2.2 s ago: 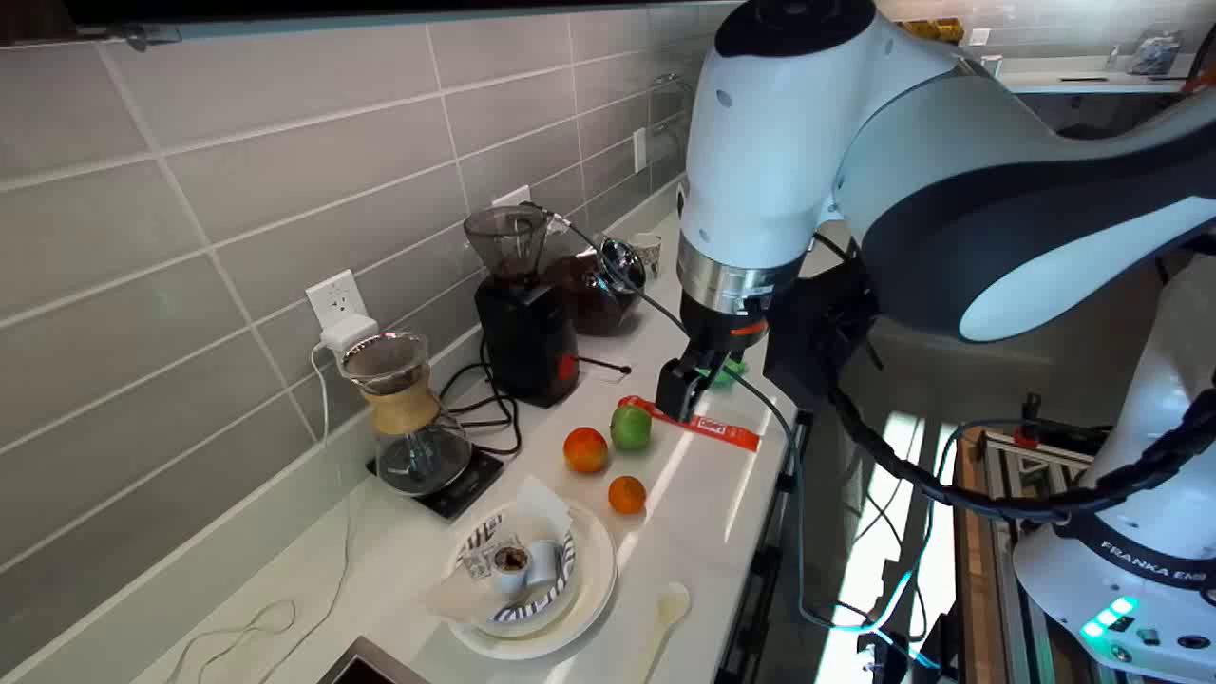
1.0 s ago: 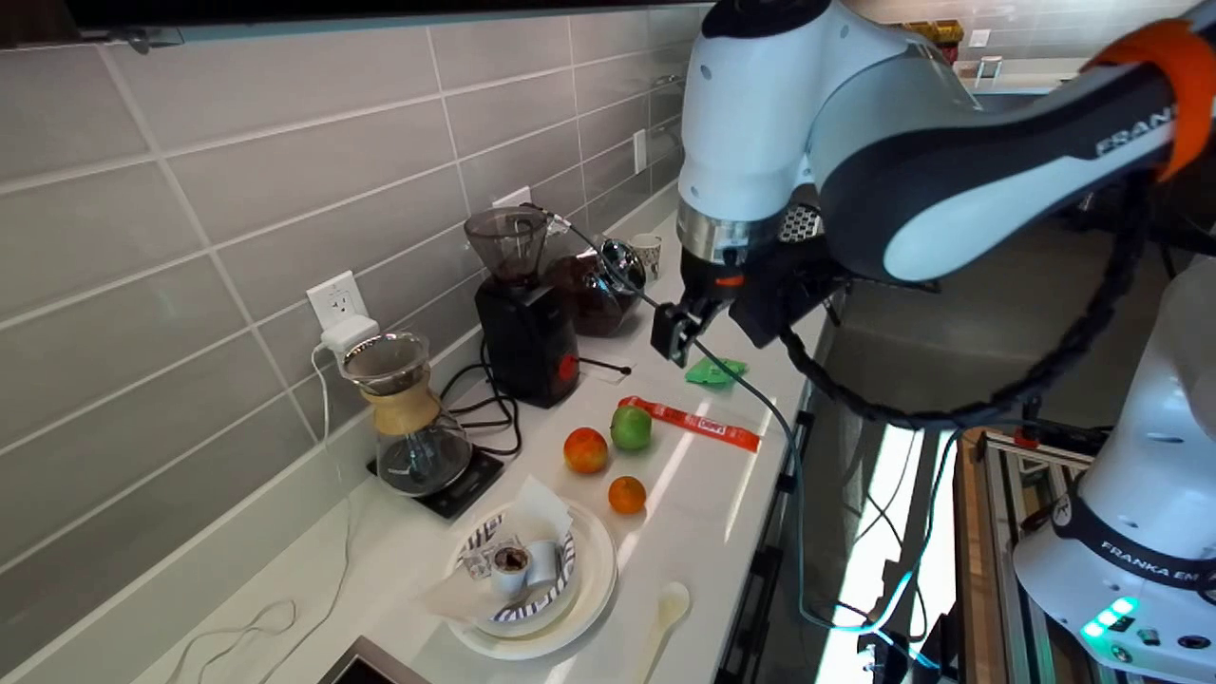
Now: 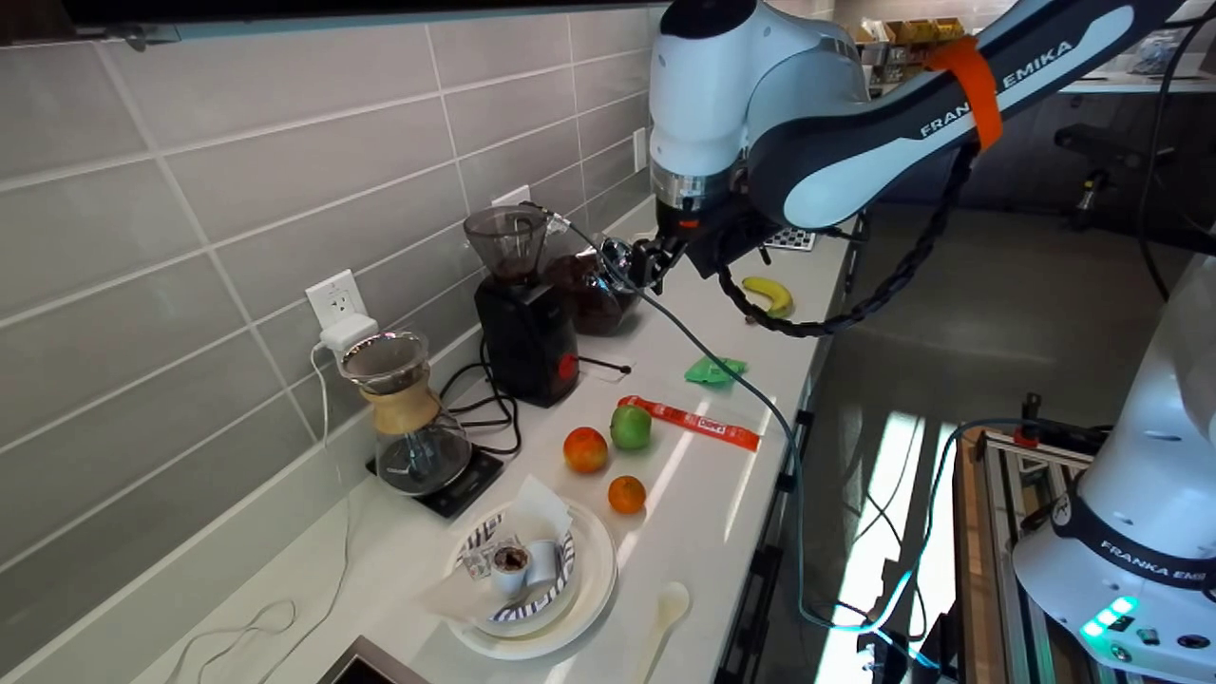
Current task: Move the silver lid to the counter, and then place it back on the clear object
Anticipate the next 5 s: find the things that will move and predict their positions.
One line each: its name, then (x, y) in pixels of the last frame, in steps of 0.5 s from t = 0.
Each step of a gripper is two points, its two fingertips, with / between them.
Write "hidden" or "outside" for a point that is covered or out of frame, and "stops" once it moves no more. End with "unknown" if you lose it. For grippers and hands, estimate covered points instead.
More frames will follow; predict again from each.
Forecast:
gripper: (706, 256)/(657, 288) (722, 232)/(670, 253) (692, 223)/(647, 240) (687, 228)/(648, 247) (684, 228)/(646, 247) (682, 244)/(650, 263) (672, 241)/(644, 260) (663, 242)/(639, 262) (654, 247)/(630, 268) (645, 252)/(624, 270) (638, 258)/(627, 268)

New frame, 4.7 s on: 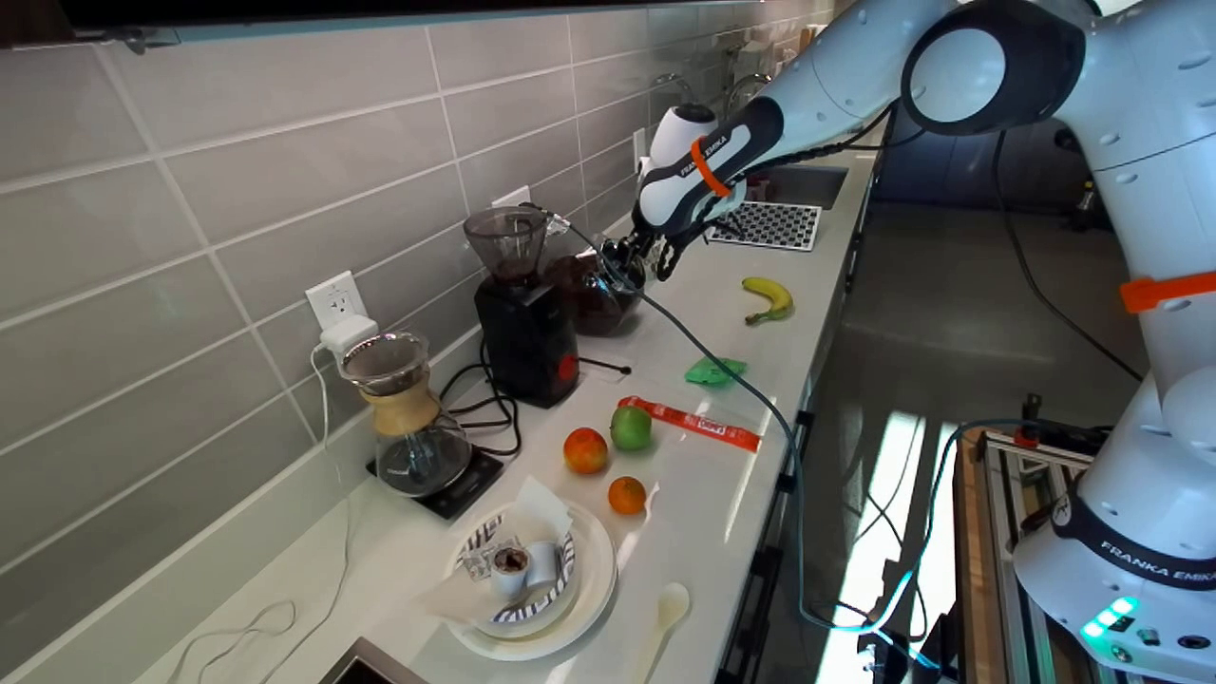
silver lid: (621, 266) (622, 264) (623, 262) (624, 259) (632, 244) (658, 238) (693, 255) (703, 286) (704, 310) (705, 325) (705, 330)
gripper: (641, 255)/(624, 270) (638, 258)/(627, 268) (638, 258)/(627, 267) (640, 249)/(628, 259) (644, 236)/(632, 246) (675, 228)/(663, 238) (707, 240)/(696, 251) (716, 273)/(705, 285) (718, 301)/(706, 313) (716, 310)/(704, 320) (717, 315)/(704, 326)

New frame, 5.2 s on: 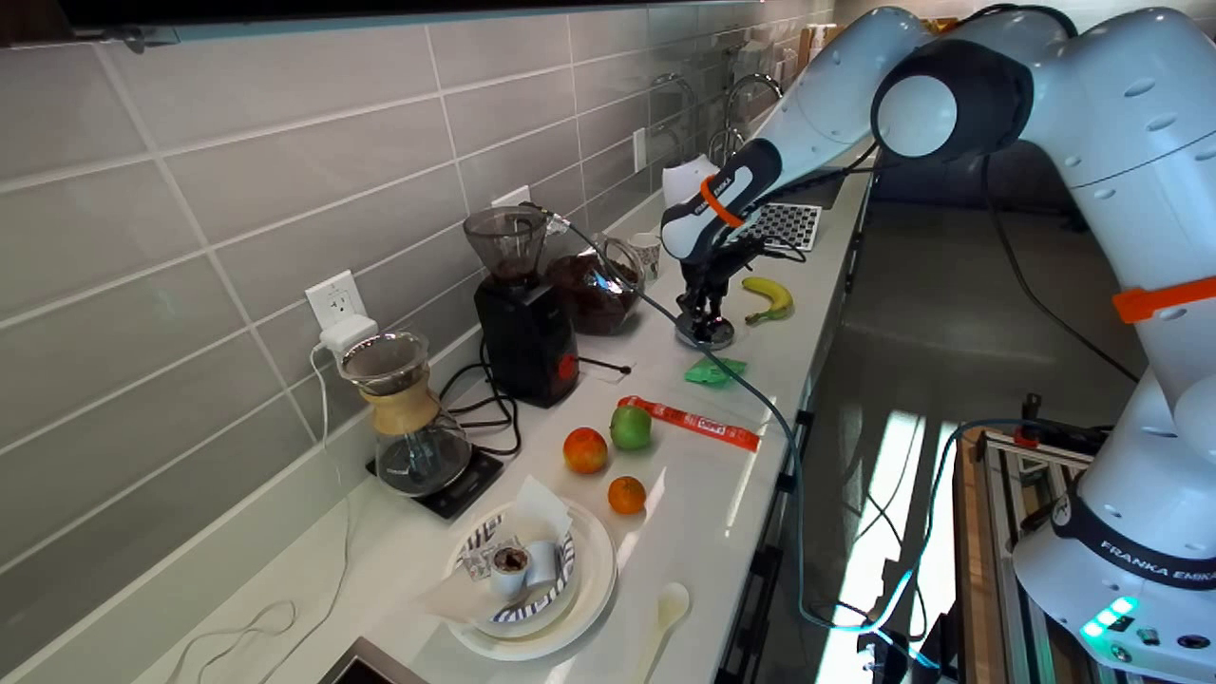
gripper: (717, 316)/(704, 327) (719, 312)/(700, 328) (718, 303)/(692, 324) (711, 265)/(683, 285) (713, 230)/(681, 247) (720, 242)/(687, 258) (726, 284)/(692, 297) (725, 306)/(692, 316) (726, 315)/(692, 324) (719, 320)/(696, 327) (712, 321)/(696, 326)

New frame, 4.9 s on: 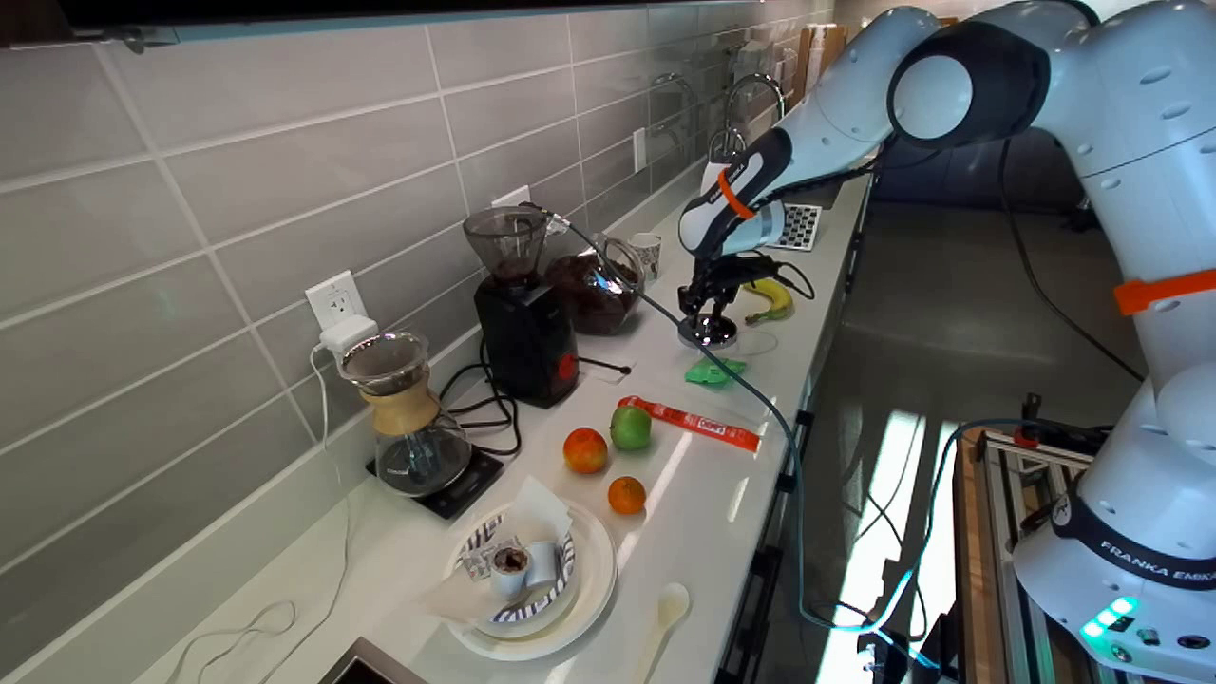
silver lid: (707, 331) (702, 329) (683, 262) (669, 246) (656, 249) (644, 253) (637, 256) (629, 256) stops
gripper: (716, 319)/(694, 326) (710, 318)/(694, 323) (696, 250)/(680, 255) (662, 231)/(646, 234) (651, 240)/(636, 242) (655, 247)/(640, 248) (647, 249)/(632, 250) (639, 250)/(624, 250) stops

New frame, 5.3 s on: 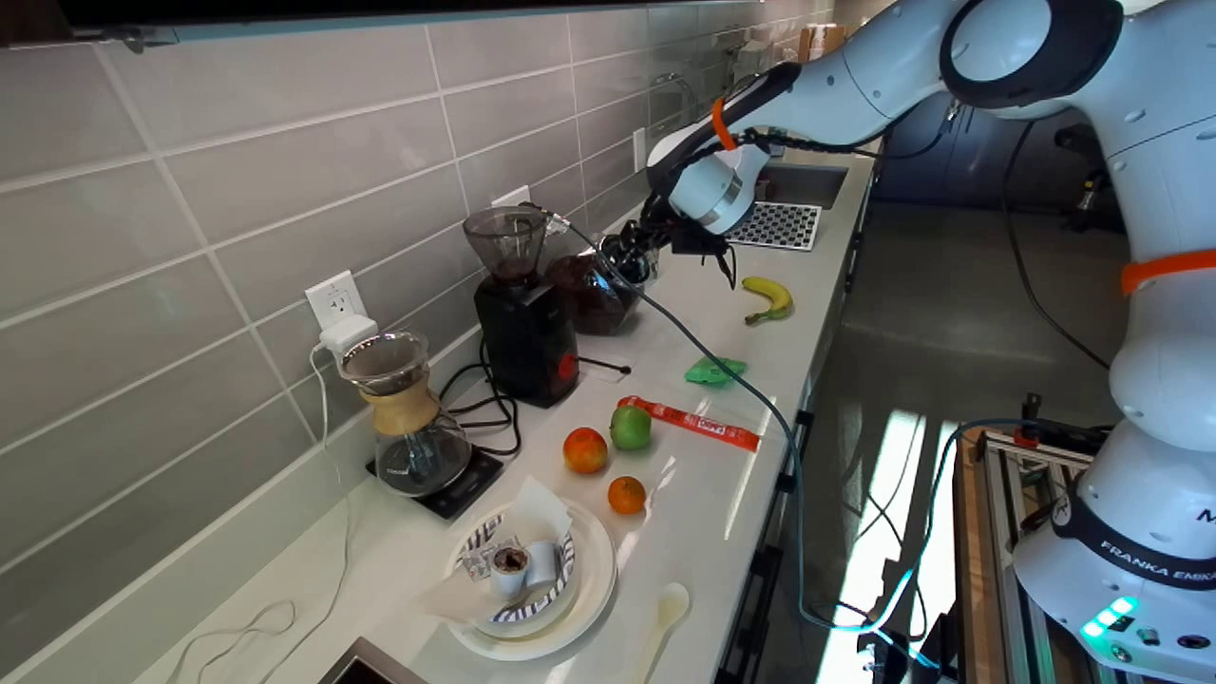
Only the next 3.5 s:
gripper: (634, 255)/(620, 255) (634, 257)/(620, 258) (637, 268)/(614, 270) (642, 270)/(612, 273) (644, 265)/(615, 270) (653, 257)/(626, 266) (666, 245)/(640, 259) (680, 235)/(657, 252)

